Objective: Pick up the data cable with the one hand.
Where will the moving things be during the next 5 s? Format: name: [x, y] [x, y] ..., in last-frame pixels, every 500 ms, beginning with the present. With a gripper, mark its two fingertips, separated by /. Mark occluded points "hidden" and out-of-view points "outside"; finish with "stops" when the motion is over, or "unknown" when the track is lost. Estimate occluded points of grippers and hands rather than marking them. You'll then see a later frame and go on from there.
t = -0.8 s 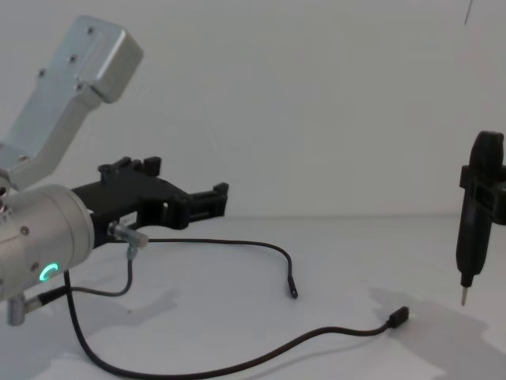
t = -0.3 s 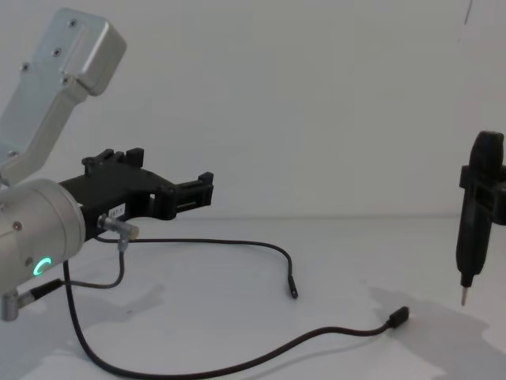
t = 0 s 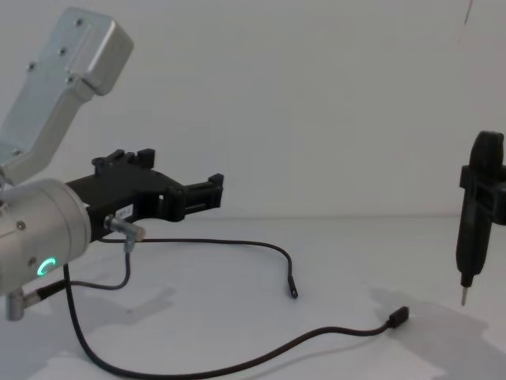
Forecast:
black data cable: [220, 309] [220, 309] [220, 309] [220, 309] [220, 309] [220, 309] [220, 309] [217, 303] [211, 295] [207, 292] [204, 291]
black voltage tester pen: [478, 212] [478, 212] [478, 212] [478, 212] [478, 212] [478, 212] [478, 212] [478, 212] [478, 212] [463, 190] [445, 162]
robot's left gripper: [157, 150]/[222, 177] [213, 161]/[277, 191] [289, 196]/[353, 232] [343, 261]/[405, 309] [331, 286]/[387, 338] [325, 307]/[374, 353] [332, 325]/[358, 348] [335, 321]/[339, 325] [317, 290]/[321, 293] [300, 285]/[303, 288] [294, 283]/[297, 286]
robot's right gripper: [468, 178]/[488, 175] [468, 178]/[488, 175] [468, 178]/[488, 175] [468, 178]/[488, 175] [468, 178]/[488, 175] [468, 178]/[488, 175] [468, 178]/[488, 175] [468, 178]/[488, 175] [468, 178]/[488, 175] [466, 169]/[487, 166] [441, 124]/[462, 124]

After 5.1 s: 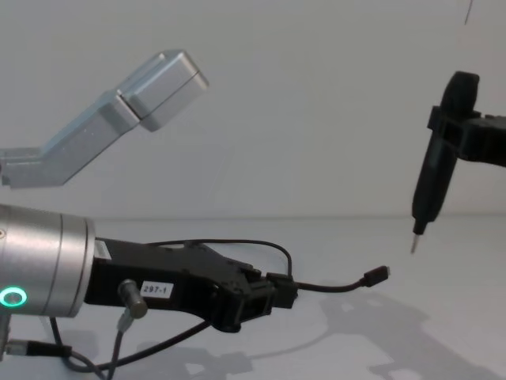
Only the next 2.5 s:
black voltage tester pen: [442, 156] [426, 157] [431, 164] [430, 170] [427, 175] [424, 181]
robot's right gripper: [436, 119]/[457, 120] [424, 120]/[444, 123] [429, 126]/[449, 131] [429, 132]/[448, 137] [431, 137]/[450, 142] [426, 145]/[445, 150]

